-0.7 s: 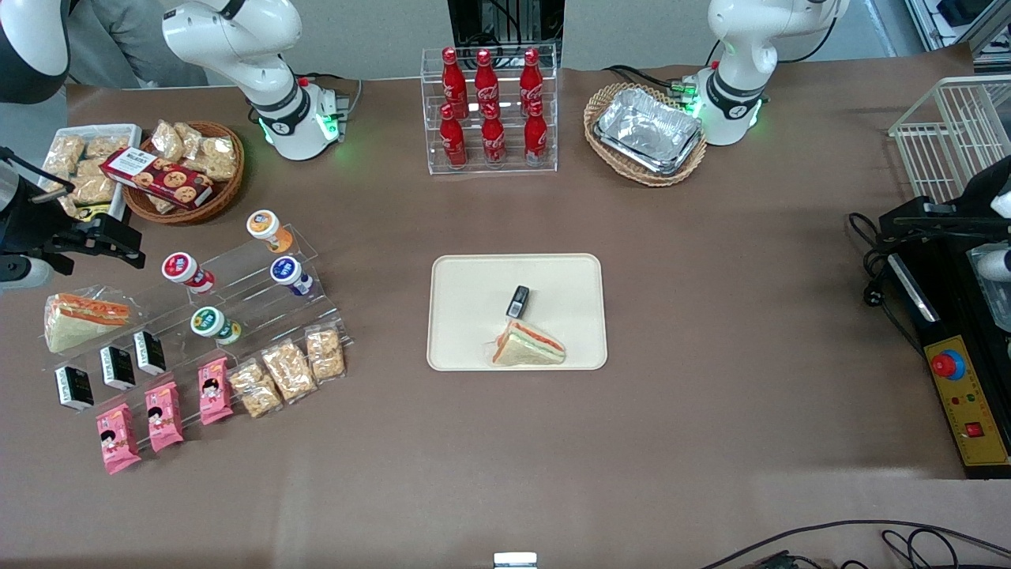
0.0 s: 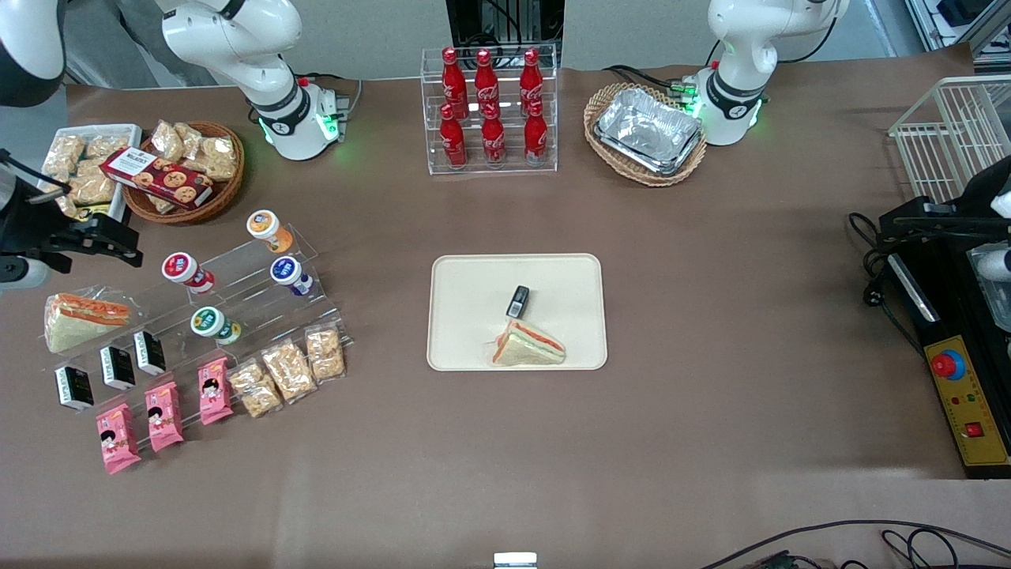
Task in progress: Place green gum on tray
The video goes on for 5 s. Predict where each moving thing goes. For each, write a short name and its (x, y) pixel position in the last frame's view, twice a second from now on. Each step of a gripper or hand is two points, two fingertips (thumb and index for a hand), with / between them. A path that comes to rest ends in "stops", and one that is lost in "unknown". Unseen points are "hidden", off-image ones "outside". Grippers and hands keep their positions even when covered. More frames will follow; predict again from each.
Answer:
green gum bottle: (215, 326) (215, 326) (215, 326) (215, 326) (215, 326) (215, 326) (215, 326) (215, 326) (213, 325) (194, 317) (154, 262)
gripper: (76, 267)/(140, 261) (18, 262)/(82, 252) (55, 267)/(114, 255) (131, 301)/(181, 289) (170, 313)/(217, 303) (186, 319)/(230, 309) (195, 323)/(239, 313) (199, 328)/(238, 319) (203, 330)/(230, 324) (174, 317)/(204, 310) (102, 257)/(138, 247)

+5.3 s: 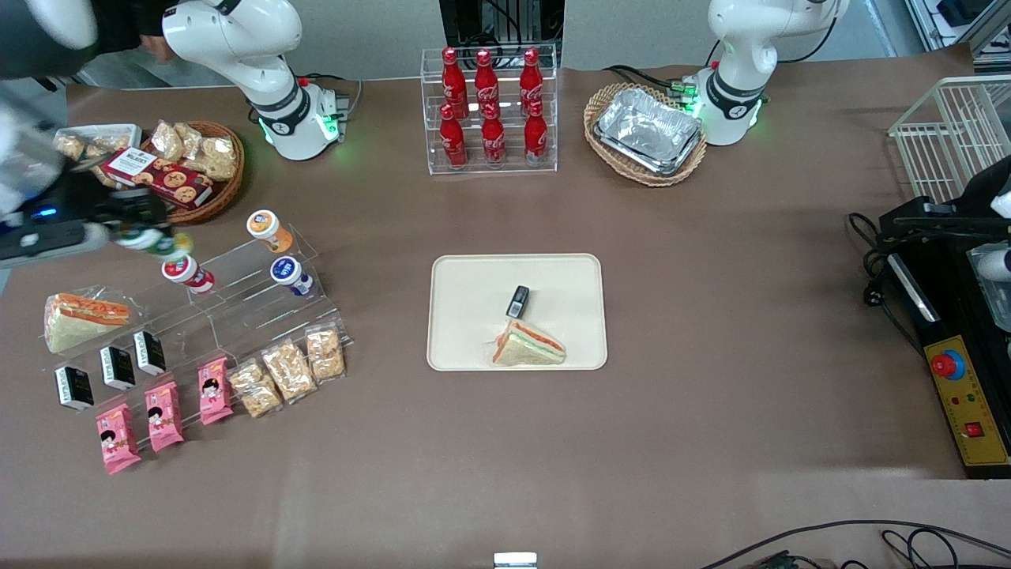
green gum bottle: (161, 242) (352, 193) hidden hidden hidden hidden hidden (461, 275) stops
human hand: (166, 49)/(160, 62) (153, 13)/(144, 21) outside outside outside outside outside outside outside outside (452, 48)/(438, 64)
gripper: (138, 239)/(174, 231) (331, 185)/(367, 181) (435, 233)/(464, 230) (460, 253)/(486, 251) (453, 272)/(478, 271) (454, 273)/(478, 272) (448, 273)/(484, 272) (441, 276)/(482, 276) (378, 264)/(427, 266) (212, 287)/(270, 286) (165, 285)/(226, 285)

